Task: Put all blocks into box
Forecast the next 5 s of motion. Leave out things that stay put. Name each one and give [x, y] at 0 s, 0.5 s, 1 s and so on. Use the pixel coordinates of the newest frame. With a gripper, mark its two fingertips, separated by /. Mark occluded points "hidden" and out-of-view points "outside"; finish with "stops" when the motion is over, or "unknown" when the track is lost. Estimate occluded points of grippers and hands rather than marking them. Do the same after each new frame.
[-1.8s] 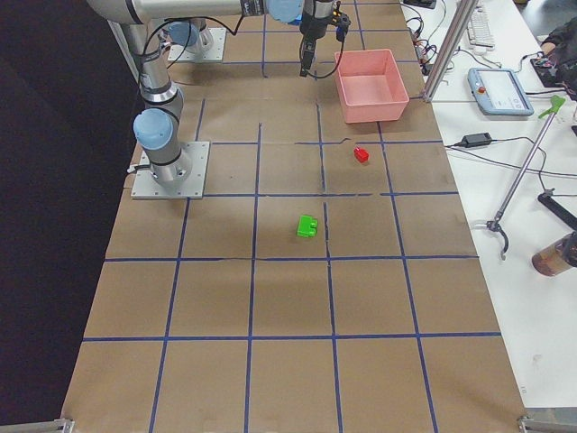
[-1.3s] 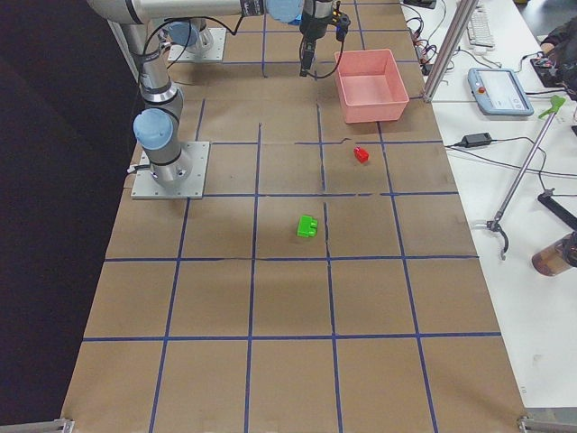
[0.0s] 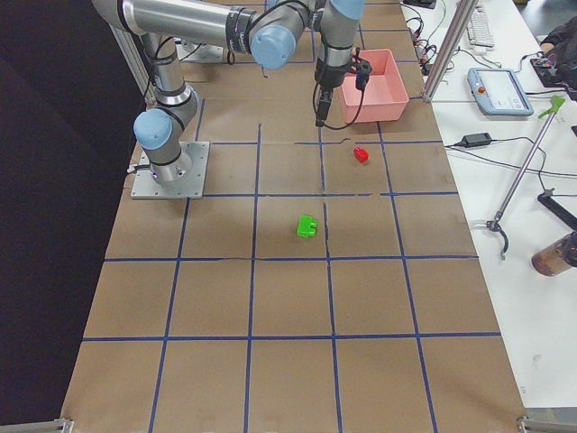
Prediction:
green block: [307, 226] [307, 226] [307, 226] [307, 226] [307, 226] [307, 226] [307, 226] [307, 226] [326, 201] [344, 176] [359, 138]
blue block: hidden hidden [297, 19] [297, 19] [297, 19] [298, 18] [303, 14] [307, 11] [335, 27] [362, 42] hidden
robot's left gripper: outside outside outside/[303, 5] [310, 7]/[306, 15] [305, 14]/[302, 22] [303, 16]/[300, 23] [301, 18]/[299, 23] [312, 10]/[312, 16] [337, 17]/[341, 22] [362, 39]/[371, 43] [369, 57]/[379, 60]
robot's right gripper: [323, 104]/[319, 124] [321, 172]/[320, 198] [320, 199]/[317, 226] [315, 209]/[310, 233] [314, 214]/[308, 237] [313, 216]/[307, 239] [313, 217]/[307, 239] [312, 220]/[308, 236] [326, 212]/[323, 228] [349, 170]/[347, 188] [362, 127]/[364, 143]

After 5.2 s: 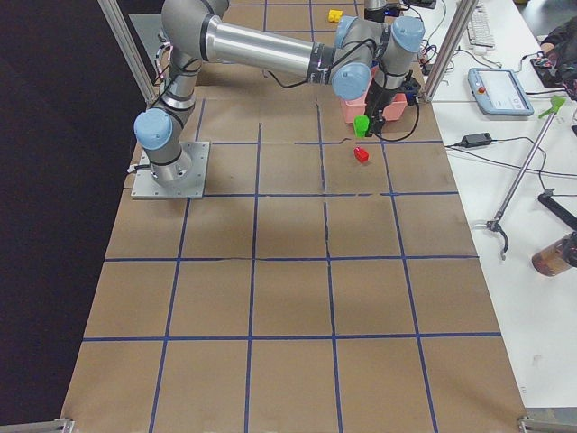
green block: [363, 125] [365, 111] [367, 97] [369, 83] [370, 80] [370, 81] [370, 91] [369, 101] hidden hidden hidden
yellow block: [334, 15] [334, 15] [334, 15] [334, 15] [334, 15] [334, 15] [334, 15] [334, 15] [341, 15] [348, 15] [352, 15]
robot's left gripper: [368, 58]/[380, 60] [362, 51]/[374, 56] [345, 22]/[346, 33] [329, 1]/[327, 11] [330, 2]/[326, 12] [333, 6]/[329, 16] [333, 9]/[329, 19] [335, 12]/[331, 21] [336, 15]/[333, 20] [343, 8]/[344, 14] [355, 23]/[362, 27]
robot's right gripper: [366, 120]/[368, 136] [379, 109]/[381, 123] [379, 90]/[380, 102] [372, 79]/[372, 90] [372, 78]/[372, 93] [376, 73]/[376, 88] [378, 72]/[379, 88] [389, 89]/[389, 106] [391, 112]/[392, 131] [378, 129]/[373, 146] [363, 139]/[352, 152]

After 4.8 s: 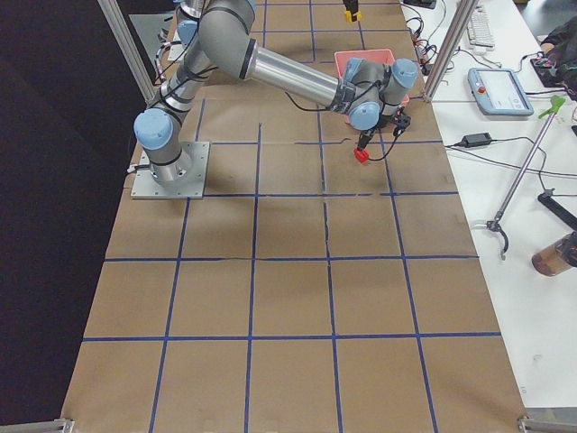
red block: [361, 154] [361, 154] [361, 154] [364, 153] [370, 148] [376, 144] [380, 129] [380, 93] [375, 79] stops
yellow block: [352, 15] hidden hidden hidden hidden hidden hidden hidden [375, 93] stops
robot's left gripper: [350, 16]/[354, 21] [370, 38]/[380, 40] [378, 54]/[395, 53] [376, 54]/[396, 53] [371, 38]/[384, 43] [339, 14]/[341, 26] outside/[307, 2] outside stops
robot's right gripper: [368, 135]/[359, 150] [363, 145]/[349, 157] [369, 144]/[354, 155] [366, 147]/[353, 155] [363, 149]/[354, 155] [366, 149]/[360, 152] [381, 128]/[375, 133] [377, 91]/[372, 96] [372, 77]/[367, 82] [375, 75]/[365, 85] [378, 70]/[366, 83]

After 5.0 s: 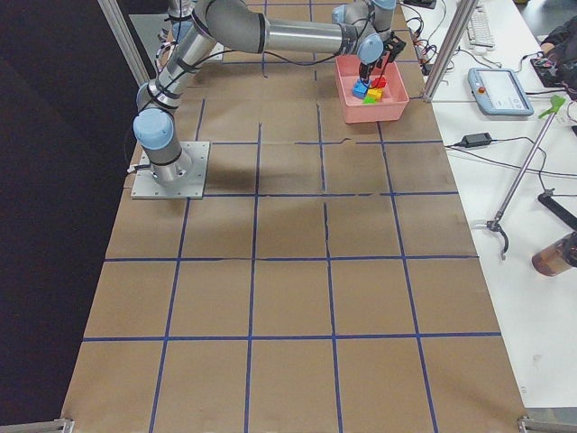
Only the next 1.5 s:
robot's right gripper: [378, 70]/[366, 83] [379, 77]/[376, 94] [352, 79]/[354, 96] [323, 62]/[323, 80]

